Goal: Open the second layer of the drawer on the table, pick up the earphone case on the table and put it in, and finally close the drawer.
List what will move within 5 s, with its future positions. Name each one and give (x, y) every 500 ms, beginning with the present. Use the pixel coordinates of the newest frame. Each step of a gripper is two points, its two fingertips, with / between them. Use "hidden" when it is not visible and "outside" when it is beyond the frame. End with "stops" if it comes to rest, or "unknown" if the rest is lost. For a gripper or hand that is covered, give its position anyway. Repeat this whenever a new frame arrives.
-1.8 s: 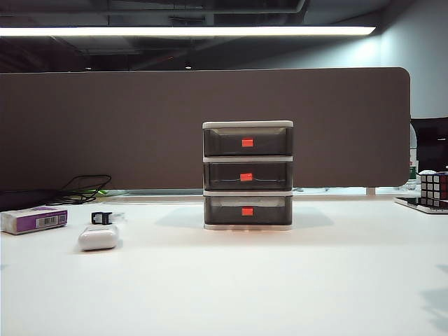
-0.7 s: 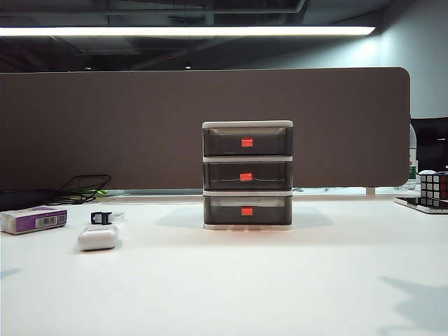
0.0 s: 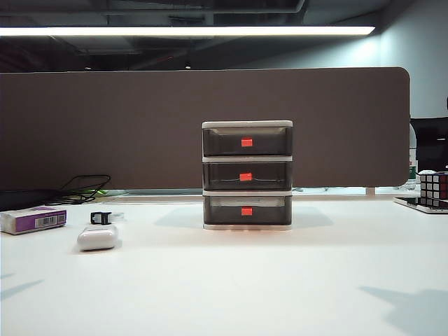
robot's left gripper: outside outside outside (36, 114)/(57, 81) (128, 112)/(147, 86) (167, 152)/(183, 116) (188, 131)/(202, 89) (215, 153)/(250, 133) (212, 188)/(252, 178) (244, 175)/(280, 167) (234, 186)/(272, 183)
robot's right gripper: (445, 100)/(445, 100) (443, 98)/(443, 98) (443, 97)/(443, 97) (446, 54)/(446, 54) outside (416, 5)/(416, 5) (332, 9)/(332, 9) (307, 51)/(307, 51) (259, 90)/(259, 90) (238, 102)/(238, 102) (239, 109)/(239, 109)

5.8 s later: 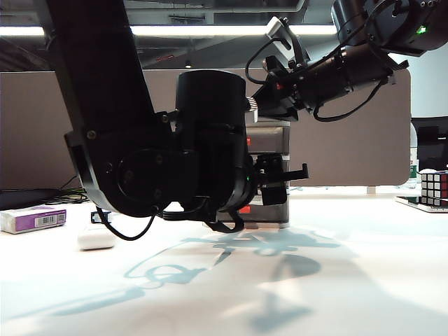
robot's left gripper: (229, 186)/(265, 182) (226, 180)/(254, 176) (229, 175)/(258, 170) (232, 173)/(260, 169) (232, 173)/(260, 169) (238, 184)/(266, 182) (234, 177)/(255, 175) (239, 176)/(247, 175) (242, 179)/(246, 179) (250, 181)/(255, 181) (270, 179)/(275, 179)
robot's right gripper: (239, 113)/(239, 113) (239, 117)/(239, 117) (240, 120)/(240, 120) (241, 120)/(241, 120) (251, 109)/(251, 109) (256, 124)/(256, 124) (255, 124)/(255, 124) (255, 124)/(255, 124) (255, 124)/(255, 124) (251, 126)/(251, 126) (251, 126)/(251, 126)

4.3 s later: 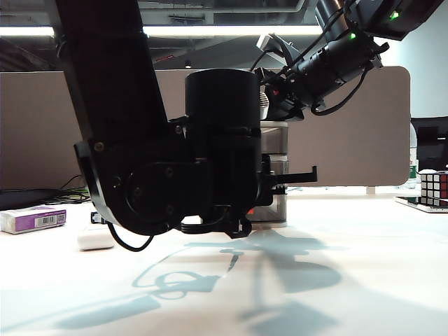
white earphone case: (98, 237) (98, 237) (98, 237) (98, 237) (98, 237) (98, 237) (98, 237) (98, 237) (94, 236) (89, 235) (84, 235)
translucent second drawer with red handle: (244, 177) hidden hidden (281, 182) stops
white three-drawer cabinet: (244, 174) (240, 175) (237, 176) stops
robot's left gripper: (244, 182)/(248, 182) (261, 178)/(265, 178) (289, 181)/(294, 181) (321, 182)/(327, 181) (334, 175)/(340, 175) (303, 196)/(366, 199) (291, 201)/(363, 204) (148, 206)/(207, 203) (96, 224)/(150, 220) (80, 225)/(129, 227) (76, 223)/(124, 228)

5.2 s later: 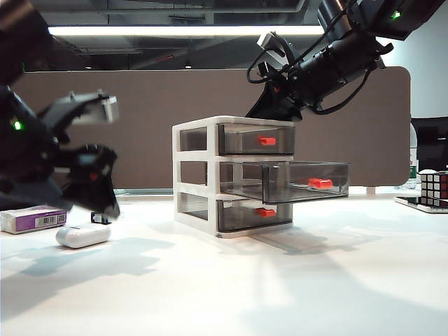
white earphone case: (83, 235) (83, 235) (83, 235) (83, 235) (83, 235) (83, 235) (82, 235) (82, 235) (89, 215) (106, 166) (204, 130)
robot's left gripper: (73, 210)/(118, 218) (59, 194)/(96, 202) (53, 217)/(82, 213) (60, 234)/(93, 235) (76, 236)/(103, 239) (75, 236)/(99, 239) (80, 237)/(105, 244) (85, 238)/(111, 246) (87, 238)/(102, 243) (110, 162)/(127, 164) (210, 118)/(229, 115)

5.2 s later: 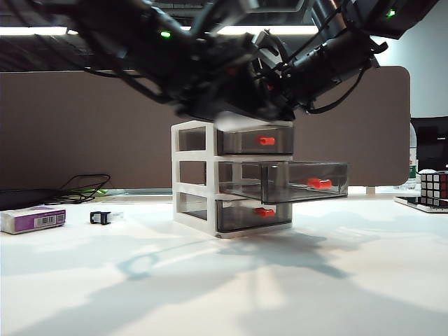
white earphone case: (240, 120) (264, 133) (276, 161) (283, 185) (282, 186) (280, 185) hidden hidden hidden hidden hidden
translucent second drawer with red handle: (284, 182) (286, 183) (286, 183) (286, 183) (284, 182) (268, 180) (242, 177) stops
robot's left gripper: (248, 121)/(268, 117) (275, 128)/(296, 124) (273, 129)/(298, 125) (281, 122)/(302, 118) (342, 168)/(345, 168) (283, 176)/(286, 177) (242, 177)/(245, 178) (237, 165)/(240, 166) outside (23, 5)/(26, 5) (33, 60)/(37, 60)
robot's right gripper: (237, 124)/(237, 124) (231, 125)/(231, 125) (231, 126)/(231, 126) (232, 126)/(232, 126) (231, 126)/(231, 126) (231, 126)/(231, 126) (230, 128)/(230, 128) (222, 120)/(222, 120) (262, 62)/(262, 62) outside (404, 23)/(404, 23)

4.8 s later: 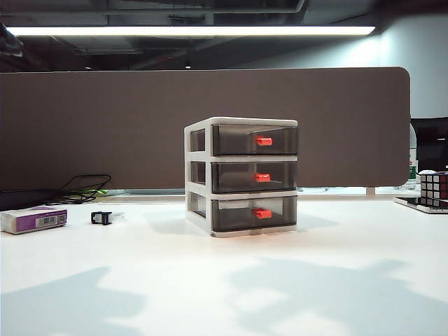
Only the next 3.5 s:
robot's left gripper: (19, 47)/(23, 47) (35, 78)/(39, 78) (35, 110)/(38, 110) (34, 132)/(37, 133) (7, 128)/(11, 128) outside outside outside
robot's right gripper: (373, 13)/(373, 13) (429, 33)/(429, 33) (444, 92)/(444, 92) (441, 119)/(441, 119) outside outside outside outside

